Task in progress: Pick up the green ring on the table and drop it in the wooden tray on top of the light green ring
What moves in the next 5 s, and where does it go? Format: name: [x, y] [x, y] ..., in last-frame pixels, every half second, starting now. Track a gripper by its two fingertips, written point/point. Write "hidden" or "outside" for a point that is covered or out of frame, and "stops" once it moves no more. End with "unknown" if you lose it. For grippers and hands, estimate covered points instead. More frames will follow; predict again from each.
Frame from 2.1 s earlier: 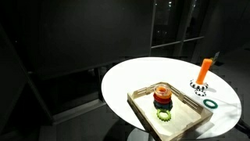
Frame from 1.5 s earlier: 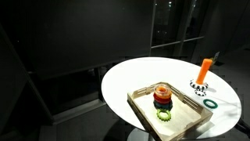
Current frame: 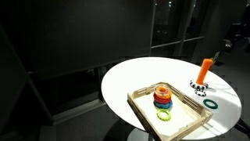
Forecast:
dark green ring: [211, 104] [211, 104] [211, 104] [211, 104] [211, 104] [211, 104] [211, 104] [211, 104] [210, 103] [210, 99] [209, 94]
gripper: [248, 55]/[229, 54] [248, 55]/[229, 54] [242, 70]/[224, 70] [231, 86]/[214, 87] [228, 99]/[210, 101] [224, 104]/[207, 105] [221, 103]/[204, 104] [221, 103]/[204, 103] [217, 103]/[204, 103] [216, 99]/[204, 98] [213, 92]/[200, 90]

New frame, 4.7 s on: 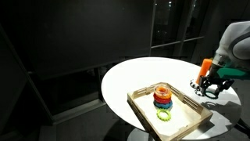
dark green ring: [211, 95] [207, 92] [204, 89] [201, 92] [191, 97] [180, 104] [174, 110] [172, 114] [171, 116] stops
gripper: [215, 95]/[203, 94] [210, 90]/[197, 88] [208, 89]/[195, 88] [206, 91]/[193, 91] [194, 95]/[183, 96] [181, 101]/[171, 103] [176, 108]/[166, 111] [174, 111]/[165, 115] [176, 108]/[163, 114] [181, 109]/[168, 116] [189, 101]/[176, 109]

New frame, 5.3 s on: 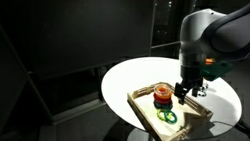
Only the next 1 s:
gripper: [195, 97]/[182, 104] [206, 82]/[193, 88] [214, 67]/[200, 71]

